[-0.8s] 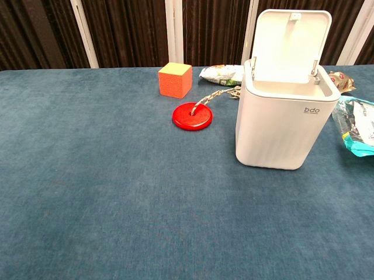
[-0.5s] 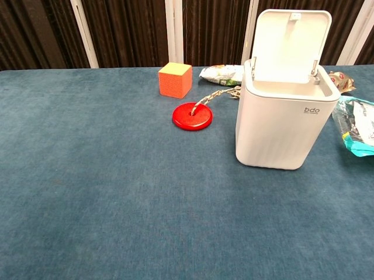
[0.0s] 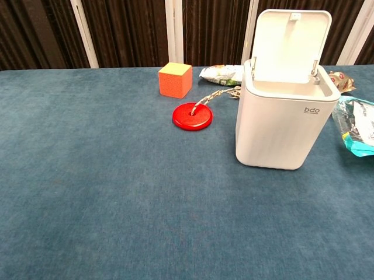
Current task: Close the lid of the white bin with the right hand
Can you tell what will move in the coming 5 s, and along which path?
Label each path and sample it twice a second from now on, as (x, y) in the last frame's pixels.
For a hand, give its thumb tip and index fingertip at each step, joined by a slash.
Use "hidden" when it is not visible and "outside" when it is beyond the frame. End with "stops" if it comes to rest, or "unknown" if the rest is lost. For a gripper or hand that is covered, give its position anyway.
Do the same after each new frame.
white bin lid: (289, 46) (289, 46) (289, 46) (289, 46) (292, 48) (293, 61) (291, 73) (290, 78) stops
right robot hand: outside outside outside (353, 17)/(345, 6) (340, 38)/(321, 20) (346, 63)/(313, 51) (343, 85)/(303, 75) (335, 97)/(296, 84) (333, 99)/(295, 84) (341, 71)/(303, 54) outside

